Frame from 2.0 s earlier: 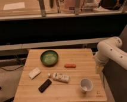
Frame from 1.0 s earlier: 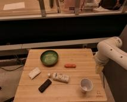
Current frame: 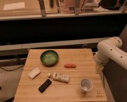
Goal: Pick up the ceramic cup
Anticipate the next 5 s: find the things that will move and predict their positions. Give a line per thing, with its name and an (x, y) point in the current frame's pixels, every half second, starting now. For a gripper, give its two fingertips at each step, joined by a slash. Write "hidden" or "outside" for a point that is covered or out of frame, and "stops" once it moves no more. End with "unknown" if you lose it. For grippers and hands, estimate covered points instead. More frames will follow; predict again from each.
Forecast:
robot's right gripper: (97, 73)/(93, 59) (97, 73)/(93, 59) (98, 76)/(93, 62) (97, 79)/(91, 64) (96, 81)/(89, 66) (95, 86)/(86, 71) (93, 88)/(83, 73) (93, 88)/(82, 74) (93, 88)/(82, 75) (93, 88)/(81, 75) (93, 89)/(80, 76)

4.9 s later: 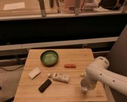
white ceramic cup: (86, 86) (86, 86) (86, 86) (86, 86) (86, 85) (85, 85) (85, 85) (84, 84) (84, 84) stops
robot's right gripper: (93, 89)/(80, 76) (92, 89)/(80, 77) (92, 89)/(79, 77) (92, 89)/(79, 78) (91, 89)/(78, 78) (91, 89)/(77, 79) (90, 89)/(78, 79) (88, 87)/(79, 81) (85, 85)/(81, 82) (86, 86)/(80, 81) (88, 87)/(77, 80)

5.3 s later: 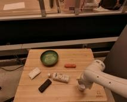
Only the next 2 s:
robot's right gripper: (88, 87)/(77, 80) (87, 86)/(78, 80) (85, 85)/(79, 81) (88, 86)/(77, 80) (86, 85)/(79, 80)

